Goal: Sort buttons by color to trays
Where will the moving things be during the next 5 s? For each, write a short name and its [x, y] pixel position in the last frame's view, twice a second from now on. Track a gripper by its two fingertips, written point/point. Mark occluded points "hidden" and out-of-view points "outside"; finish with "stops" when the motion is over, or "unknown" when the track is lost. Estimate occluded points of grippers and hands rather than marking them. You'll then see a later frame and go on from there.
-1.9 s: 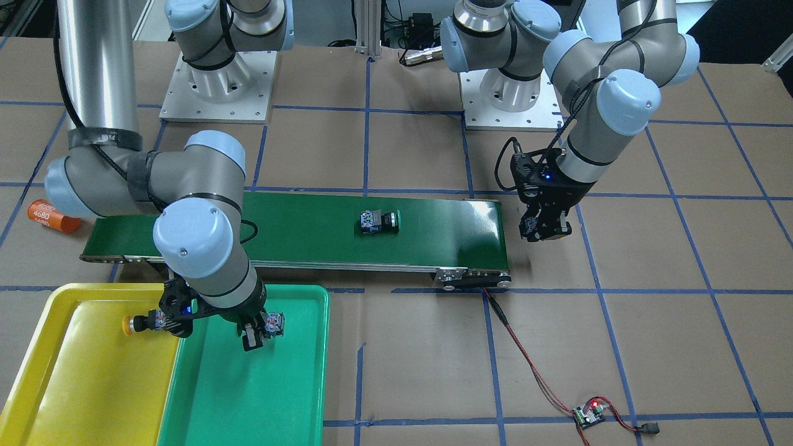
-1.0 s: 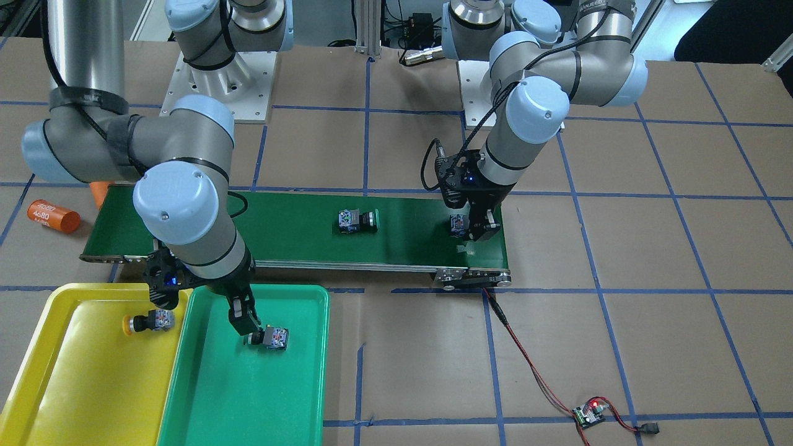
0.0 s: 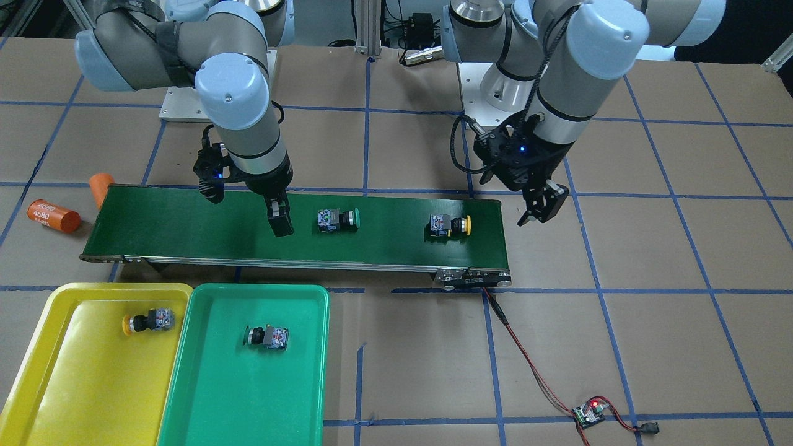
green-capped push button: [338, 219] [329, 219] [320, 219] [307, 224] [282, 248] [257, 272] [249, 295] [248, 311] stops
yellow-capped push button: [450, 225] [441, 225] [431, 225] [420, 225] [409, 225] [397, 224] [387, 224] [377, 223] [368, 223] [358, 223] [348, 222]
robot's left gripper: [520, 221]/[486, 184] [599, 217]/[544, 191] [592, 192]/[534, 181] [594, 178]/[533, 173] [597, 171]/[535, 166] [597, 173]/[535, 167] [596, 176]/[534, 171] stops
robot's right gripper: [285, 230]/[279, 189] [300, 230]/[295, 190] [305, 236]/[300, 196] [302, 231]/[297, 203] [290, 239]/[287, 221] [251, 272]/[249, 253] [241, 313]/[238, 294] [241, 321]/[236, 288] [242, 310]/[236, 266] [261, 248]/[253, 207] [294, 228]/[287, 188]

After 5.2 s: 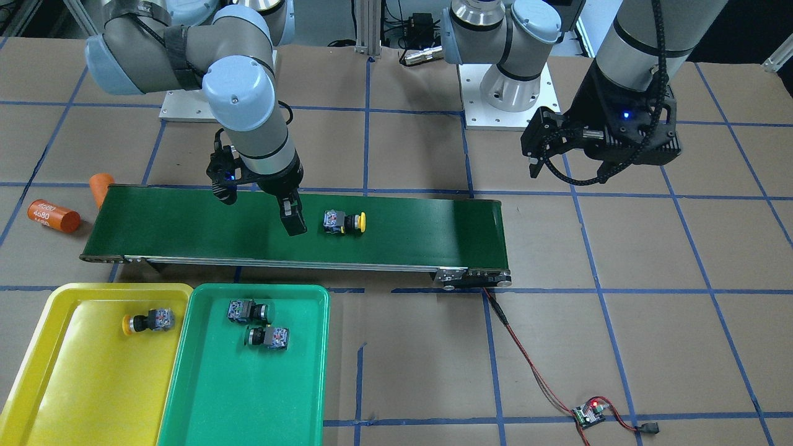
yellow-capped push button: [344, 222] [336, 222] [327, 223] [318, 225] [284, 238] [209, 272] [140, 318] [123, 346] [109, 368] stops
robot's right gripper: [299, 228]/[292, 188] [311, 233]/[304, 194] [313, 236]/[307, 197] [312, 230]/[308, 212] [287, 246]/[283, 228] [197, 284]/[193, 265] [133, 337]/[128, 318] [99, 377]/[89, 358] [96, 363]/[64, 333] [118, 253]/[72, 231] [195, 170]/[138, 158]

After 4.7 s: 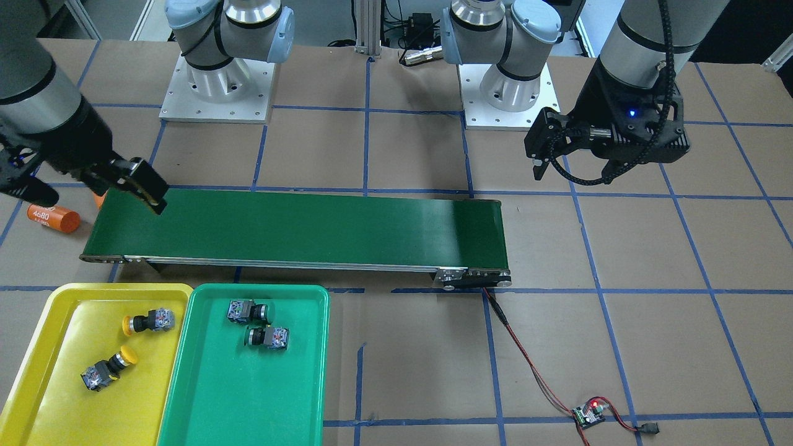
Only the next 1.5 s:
robot's right gripper: [156, 212]/[104, 195] [214, 136]/[156, 130] [227, 107]/[171, 105] [227, 104]/[171, 102]

